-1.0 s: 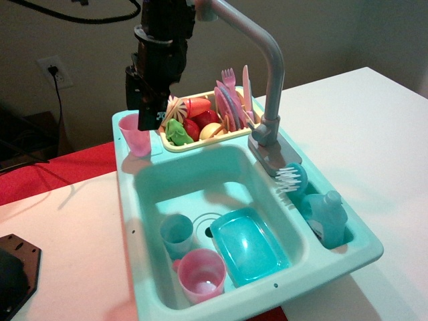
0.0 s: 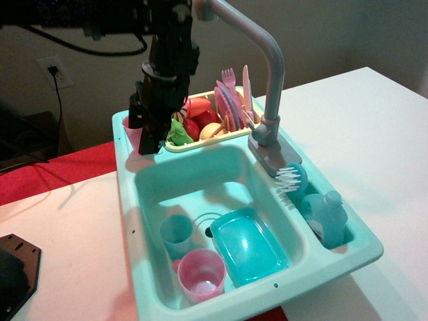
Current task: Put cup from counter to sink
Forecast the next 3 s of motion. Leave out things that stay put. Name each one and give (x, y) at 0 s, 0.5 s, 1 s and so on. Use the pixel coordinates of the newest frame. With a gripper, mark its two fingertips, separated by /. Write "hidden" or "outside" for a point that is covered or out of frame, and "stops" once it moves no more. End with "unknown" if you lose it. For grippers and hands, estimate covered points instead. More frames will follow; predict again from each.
pink tumbler cup: (139, 134) (142, 137) (144, 136) (172, 144) (205, 176) (202, 169) (203, 179)
black robot gripper: (146, 153)/(136, 128) (144, 156)/(138, 132) (144, 152)/(141, 131) (174, 162)/(171, 140) (206, 195)/(206, 173) (204, 187)/(204, 166) (203, 197)/(204, 176)

